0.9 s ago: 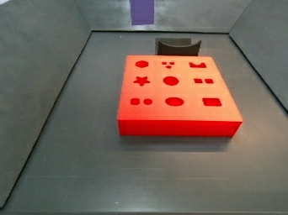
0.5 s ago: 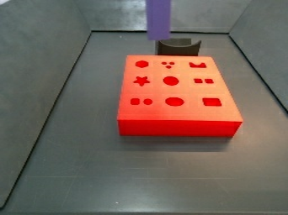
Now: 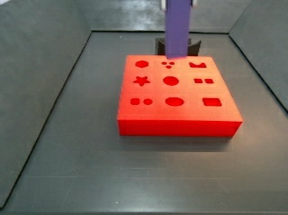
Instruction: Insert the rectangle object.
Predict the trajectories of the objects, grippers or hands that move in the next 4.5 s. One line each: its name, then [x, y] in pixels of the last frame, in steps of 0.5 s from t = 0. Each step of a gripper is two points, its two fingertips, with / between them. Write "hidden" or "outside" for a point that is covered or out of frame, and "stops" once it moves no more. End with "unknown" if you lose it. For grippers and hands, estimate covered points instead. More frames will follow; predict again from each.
purple rectangular block: [178, 23] [189, 53] [209, 64] [224, 67] [230, 69] [229, 75] [225, 79] [222, 81] [219, 88] [217, 98]
gripper: [189, 4]/[163, 8] [201, 43]/[177, 46] [221, 51]/[198, 55] [236, 57]/[214, 61] [243, 57]/[220, 60] [242, 65]/[220, 67] [237, 70]/[215, 70] [234, 71]/[212, 72] [226, 81]/[205, 81] [226, 91]/[207, 91]

